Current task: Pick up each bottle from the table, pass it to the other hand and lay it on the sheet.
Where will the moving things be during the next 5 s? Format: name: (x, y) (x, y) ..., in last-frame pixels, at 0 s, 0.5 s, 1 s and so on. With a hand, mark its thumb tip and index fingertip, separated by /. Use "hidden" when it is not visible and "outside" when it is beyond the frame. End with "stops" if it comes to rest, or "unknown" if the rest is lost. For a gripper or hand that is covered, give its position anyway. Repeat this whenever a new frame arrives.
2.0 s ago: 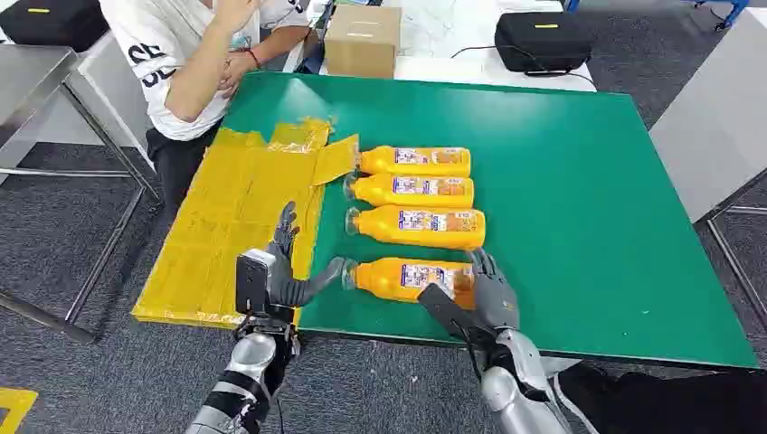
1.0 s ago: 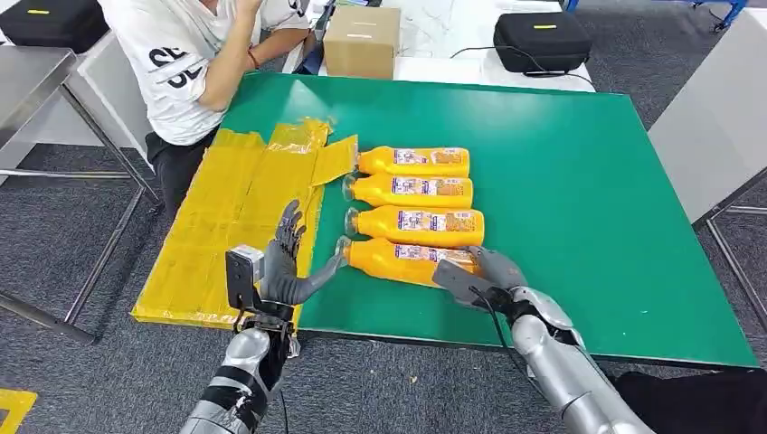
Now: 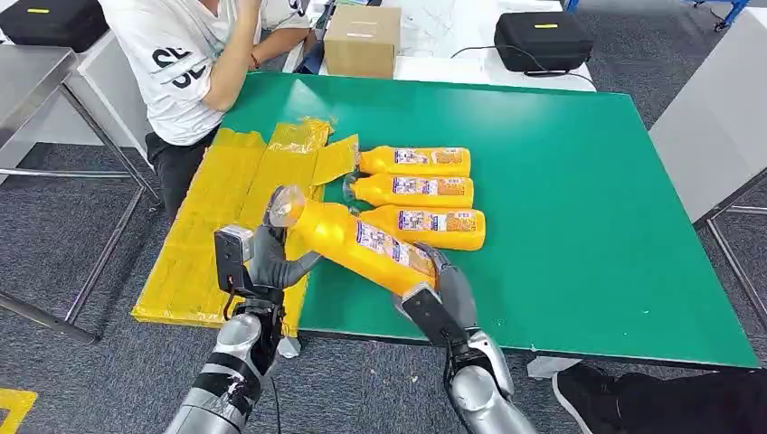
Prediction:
orange detergent bottle: (358, 245) (352, 246) (345, 248) (340, 246) (335, 251) (331, 245) (312, 241) (267, 206) (241, 218) (233, 229) (228, 234)
orange detergent bottle: (418, 227) (418, 227) (418, 227) (418, 227) (418, 227) (418, 227) (418, 227) (418, 227) (418, 227) (423, 243) (427, 275)
left robot hand: (324, 249)/(280, 188) (330, 259)/(290, 196) (336, 269)/(300, 203) (342, 268)/(308, 204) (338, 265)/(327, 203) (346, 252)/(341, 210) (336, 246)/(315, 208) (295, 225)/(255, 179) (267, 235)/(254, 193) (256, 244)/(259, 205) (254, 250)/(260, 216)
right robot hand: (399, 300)/(416, 245) (394, 298)/(407, 246) (389, 297)/(398, 247) (382, 297)/(392, 250) (371, 301)/(384, 252) (362, 304)/(377, 249) (364, 303)/(395, 234) (374, 285)/(416, 218) (372, 278)/(415, 212) (367, 277)/(410, 210) (363, 278)/(406, 211)
human hand on the left: outside outside outside outside outside outside (253, 1)/(262, 2) (237, 38)/(251, 45) (312, 136)/(326, 150) (366, 221)/(380, 239) (374, 265)/(376, 294)

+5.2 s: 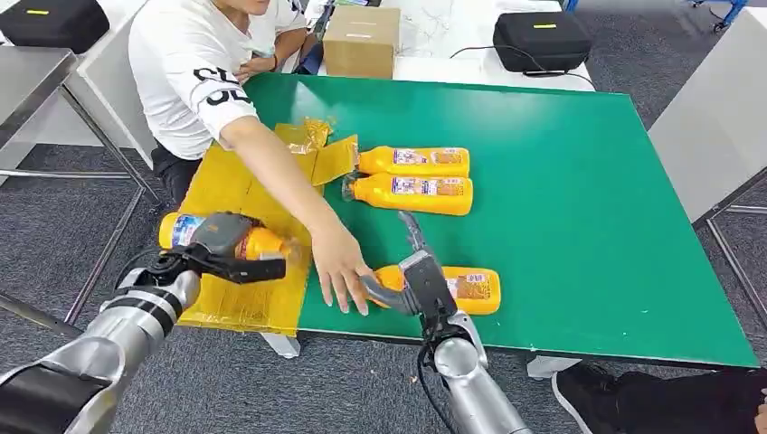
orange detergent bottle: (225, 237) (242, 245) (248, 252) (248, 252) (248, 252) (243, 220) (236, 171) (250, 131) stops
orange detergent bottle: (428, 289) (428, 289) (428, 289) (428, 289) (428, 289) (427, 288) (425, 288) (428, 277) (431, 268) (421, 253) (402, 240)
left robot hand: (253, 254)/(260, 222) (270, 269)/(283, 217) (274, 273)/(286, 216) (274, 284)/(284, 223) (280, 270)/(261, 203) (273, 250)/(236, 184) (260, 229)/(213, 169) (267, 225)/(221, 165) (275, 229)/(233, 168) (284, 231)/(245, 172) (293, 231)/(255, 175)
right robot hand: (362, 278)/(404, 212) (352, 284)/(388, 224) (354, 272)/(386, 225) (354, 279)/(391, 230) (377, 284)/(408, 223) (399, 280)/(427, 221) (418, 271)/(445, 224) (431, 289)/(452, 239) (438, 290)/(455, 246) (432, 285)/(447, 243) (417, 279)/(430, 235)
human hand on the left: (373, 277)/(366, 313) (280, 109)/(291, 127) (193, 101)/(200, 110) (183, 106)/(192, 114) (209, 96)/(218, 106) (211, 114)/(212, 131) (198, 149)/(188, 175) (214, 117)/(204, 137) (205, 115)/(203, 141) (196, 133)/(196, 162) (193, 166)/(187, 193)
human hand on the right: (243, 65)/(234, 76) (226, 60)/(218, 70) (223, 58)/(205, 70) (221, 64)/(208, 83) stops

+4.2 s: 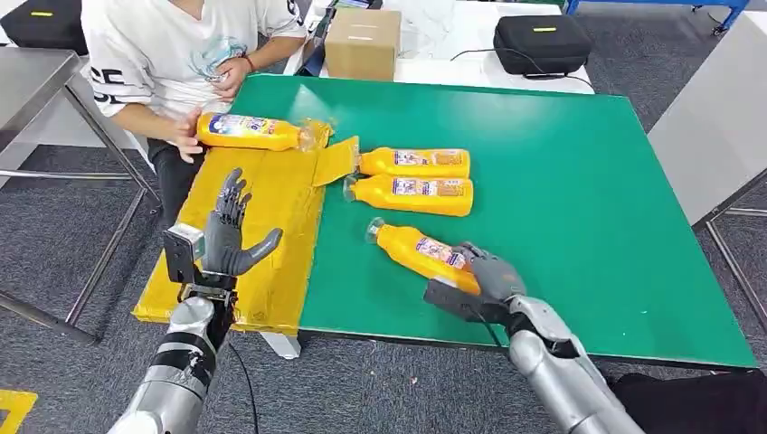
orange detergent bottle: (433, 261) (413, 248) (394, 235) (367, 218) (341, 204) (319, 207) (290, 216) (279, 212) (268, 207) (253, 215) (236, 231)
orange detergent bottle: (411, 193) (411, 193) (411, 193) (411, 193) (411, 193) (411, 193) (411, 193) (411, 193) (411, 193) (413, 214) (415, 250)
left robot hand: (279, 231)/(238, 170) (288, 231)/(249, 173) (296, 231)/(260, 177) (312, 237)/(282, 186) (330, 245)/(307, 198) (329, 247)/(312, 196) (324, 246)/(314, 190) (318, 239)/(303, 189) (311, 233)/(291, 189) (287, 238)/(272, 196) (252, 251)/(247, 210)
right robot hand: (441, 289)/(458, 247) (426, 283)/(440, 240) (411, 277)/(423, 232) (387, 269)/(400, 221) (361, 261)/(377, 208) (341, 266)/(358, 211) (326, 277)/(345, 216) (337, 273)/(366, 209) (347, 270)/(387, 202) (357, 264)/(403, 195) (367, 256)/(416, 189)
human hand on the left: (198, 113)/(201, 144) (195, 146)/(192, 174) (191, 179)/(183, 205) (189, 199)/(177, 223) (190, 198)/(178, 222) (191, 197)/(180, 221) (216, 191)/(208, 215) (281, 177)/(278, 201) (346, 163)/(348, 188) (378, 169)/(383, 195) (388, 189)/(395, 217)

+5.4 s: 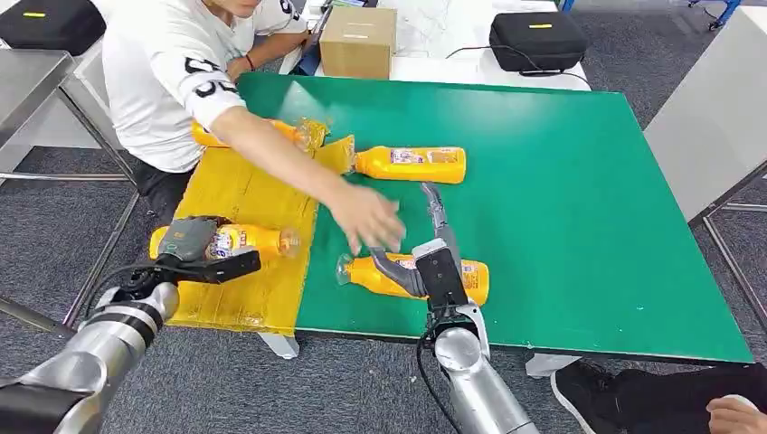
orange detergent bottle: (223, 243) (218, 246) (218, 248) (225, 249) (229, 251) (229, 251) (229, 251) (229, 244) (231, 209) (234, 175) (235, 155)
orange detergent bottle: (417, 278) (417, 278) (417, 278) (417, 278) (417, 278) (417, 278) (417, 278) (417, 276) (418, 267) (418, 258) (405, 247)
left robot hand: (224, 261)/(228, 221) (222, 263)/(231, 216) (223, 266)/(235, 213) (230, 272)/(238, 213) (234, 277)/(240, 214) (232, 261)/(212, 196) (232, 245)/(190, 177) (237, 235)/(192, 169) (261, 237)/(221, 172) (285, 239)/(251, 175) (302, 240)/(272, 179)
right robot hand: (375, 249)/(427, 185) (372, 253)/(420, 188) (370, 257)/(415, 192) (370, 261)/(412, 197) (368, 265)/(410, 200) (373, 263)/(415, 197) (383, 265)/(419, 201) (397, 274)/(424, 215) (412, 273)/(434, 223) (427, 272)/(443, 231) (424, 270)/(438, 233)
human hand on the left: (397, 205)/(404, 234) (269, 77)/(279, 88) (193, 0)/(205, 1) (197, 0)/(210, 4) (185, 2)/(205, 3) (183, 28)/(212, 36) (181, 104)/(201, 123) (173, 217)/(165, 242) (182, 206)/(173, 230) (190, 195)/(181, 218) (195, 188)/(186, 211)
human hand on the right: (229, 65)/(219, 80) (220, 60)/(207, 77) (215, 58)/(201, 75) (215, 58)/(203, 75) (217, 60)/(205, 77) (218, 60)/(207, 78) (219, 60)/(208, 79) (218, 60)/(208, 81) (219, 63)/(209, 83) stops
second person's hand: (726, 398)/(708, 408) (729, 392)/(725, 405) (731, 388)/(735, 403) outside outside outside outside outside outside outside outside

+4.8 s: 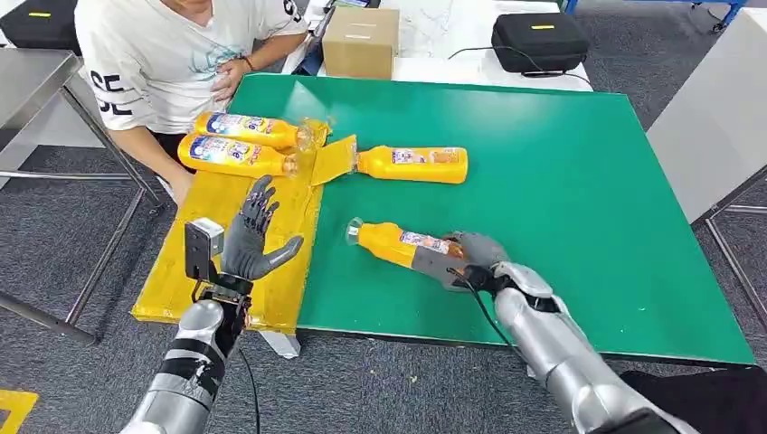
orange detergent bottle: (418, 253) (385, 238) (353, 223) (320, 207) (304, 222) (302, 238) (290, 235) (260, 217) (218, 222) (196, 253) (198, 252)
orange detergent bottle: (411, 163) (411, 163) (411, 163) (411, 163) (411, 163) (411, 163) (411, 163) (414, 168) (427, 207) (423, 281) (423, 281)
left robot hand: (300, 240)/(268, 177) (306, 240)/(278, 182) (313, 240)/(287, 187) (320, 240)/(296, 192) (319, 247)/(312, 179) (319, 258)/(304, 195) (310, 249)/(278, 200) (280, 235)/(244, 193) (231, 243)/(236, 194) (216, 266)/(229, 229) (218, 268)/(229, 226)
right robot hand: (436, 271)/(449, 236) (405, 269)/(421, 228) (375, 268)/(393, 220) (344, 266)/(366, 212) (333, 277)/(351, 223) (330, 296)/(346, 241) (331, 297)/(354, 237) (343, 279)/(382, 210) (367, 261)/(418, 195) (372, 253)/(423, 183) (370, 250)/(419, 179)
human hand on the left: (195, 188)/(186, 211) (195, 187)/(185, 210) (195, 187)/(185, 209) (194, 186)/(185, 209) (192, 198)/(185, 218) (192, 195)/(185, 216) (207, 147)/(205, 164) (270, 83)/(279, 93) (410, 197)/(402, 221) (388, 230)/(377, 263) (330, 104)/(341, 121)
human hand on the right: (221, 67)/(211, 88) (220, 66)/(211, 87) (220, 65)/(212, 86) (219, 64)/(212, 85) (222, 70)/(217, 91) (221, 70)/(216, 92) (222, 70)/(217, 91) (226, 69)/(219, 89) (230, 72)/(221, 91) outside (238, 74)/(230, 91)

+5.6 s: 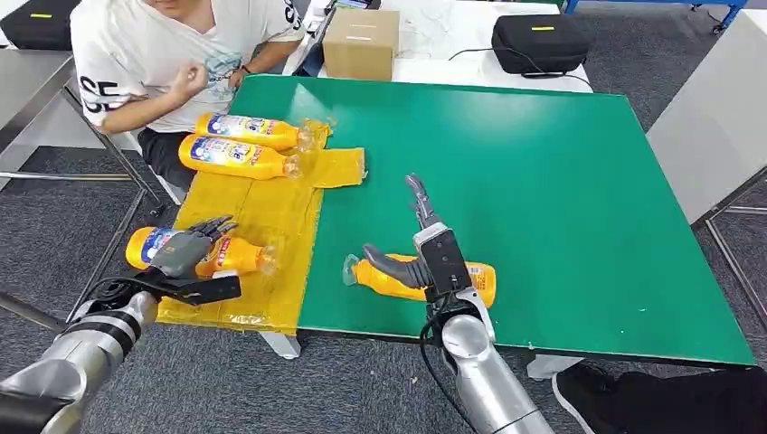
orange detergent bottle: (200, 253) (200, 253) (200, 253) (200, 253) (200, 253) (200, 253) (209, 229) (220, 204) (229, 186) stops
orange detergent bottle: (423, 281) (423, 281) (423, 281) (423, 281) (426, 269) (430, 255) (384, 222) (346, 214) (315, 216) (306, 224) (308, 234)
left robot hand: (224, 271)/(231, 218) (235, 278)/(230, 216) (254, 265)/(230, 200) (257, 252)/(228, 191) (260, 251)/(231, 190) (264, 252)/(235, 190) (289, 239)/(261, 180) (313, 244)/(287, 189) (331, 252)/(310, 198) (329, 253)/(316, 197) (327, 253)/(312, 204)
right robot hand: (367, 247)/(411, 176) (367, 258)/(407, 194) (387, 290)/(413, 225) (406, 294)/(427, 235) (420, 286)/(441, 237) (433, 276)/(453, 238) (396, 257)/(413, 216) (361, 260)/(378, 213) (332, 269)/(349, 217) (318, 280)/(339, 225) (314, 288)/(338, 229)
human hand on the left: (189, 67)/(204, 67) (199, 40)/(212, 42) (197, 44)/(210, 46) (197, 47)/(212, 49) (181, 55)/(196, 59) (163, 80)/(176, 88) (185, 181)/(169, 205) (175, 180)/(161, 209) (166, 171)/(162, 199) (181, 189)/(181, 210) (181, 189)/(181, 210)

